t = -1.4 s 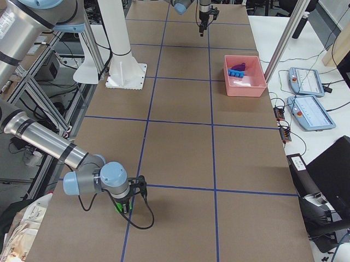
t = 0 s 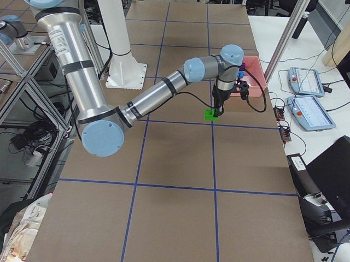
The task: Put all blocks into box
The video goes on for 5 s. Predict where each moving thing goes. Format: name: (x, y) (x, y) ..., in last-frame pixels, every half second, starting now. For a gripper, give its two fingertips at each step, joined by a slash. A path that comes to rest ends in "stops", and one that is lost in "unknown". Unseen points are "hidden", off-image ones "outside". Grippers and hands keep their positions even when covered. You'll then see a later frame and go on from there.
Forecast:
green block: (211, 115) (221, 95) (231, 75) (236, 68) (237, 73) (237, 77) stops
robot's right gripper: (216, 107)/(217, 112) (225, 82)/(225, 87) (234, 66)/(234, 69) (244, 63)/(243, 66) (245, 65)/(245, 68) (243, 64)/(242, 68) (241, 59)/(239, 68) (240, 56)/(238, 65) (236, 69)/(236, 79) (218, 108)/(221, 122) (190, 144)/(193, 162)

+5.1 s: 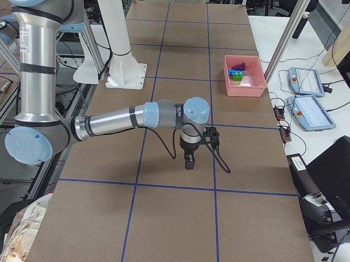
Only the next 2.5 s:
robot's right gripper: (186, 148)/(188, 166) (168, 164)/(169, 183) (169, 163)/(169, 182) (170, 162)/(170, 181) (171, 161)/(172, 179) (173, 159)/(175, 178)

